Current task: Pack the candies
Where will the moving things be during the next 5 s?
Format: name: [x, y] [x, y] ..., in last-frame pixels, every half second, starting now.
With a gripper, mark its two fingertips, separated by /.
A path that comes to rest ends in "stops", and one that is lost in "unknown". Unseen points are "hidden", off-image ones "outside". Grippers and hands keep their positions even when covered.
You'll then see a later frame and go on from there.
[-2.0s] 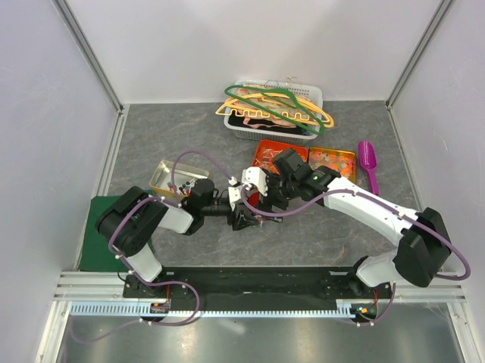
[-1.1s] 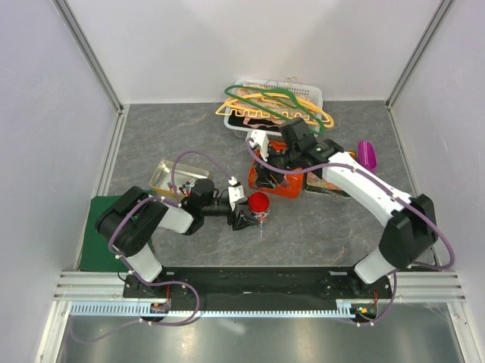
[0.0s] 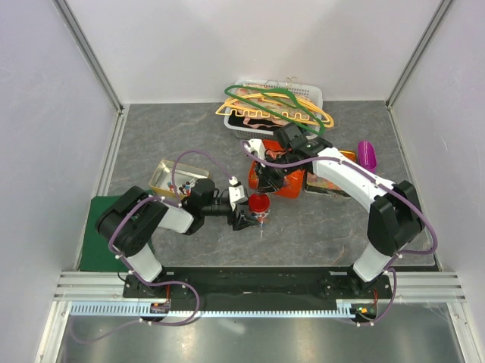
robot's right gripper: [257, 193]/[257, 191] [267, 199]/[267, 197] [273, 207]/[275, 200] [262, 191]/[266, 176] [254, 202]/[256, 187] [253, 198]/[254, 191] [254, 194]/[254, 191] [260, 193]/[260, 191] [269, 199]/[269, 198] [279, 212]/[280, 206] [262, 192]/[265, 185]

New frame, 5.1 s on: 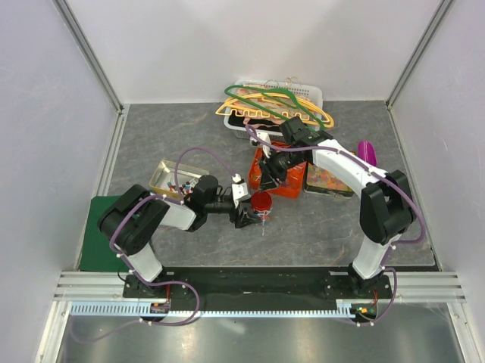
robot's right gripper: [258, 190]/[261, 184] [257, 192]/[258, 190] [265, 195]/[266, 194] [271, 201]/[271, 200] [270, 195]/[271, 188] [257, 193]/[259, 185] [256, 194]/[257, 190] [268, 196]/[268, 194] [272, 206]/[273, 203] [258, 190]/[260, 184] [258, 191]/[259, 190]

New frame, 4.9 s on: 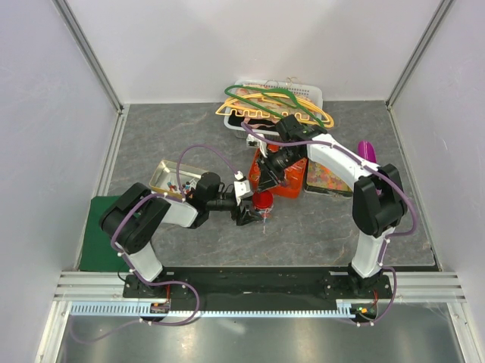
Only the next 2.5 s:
robot's left gripper: [259, 200]/[262, 217] [261, 203]/[263, 221] [259, 201]/[262, 218] [256, 203]/[260, 224] [249, 191]/[253, 216] [200, 141]/[219, 161]
robot's right gripper: [257, 191]/[258, 189] [264, 195]/[264, 193] [268, 196]/[271, 183] [276, 175]/[286, 153] [291, 161]/[309, 142] [328, 127]/[359, 113]

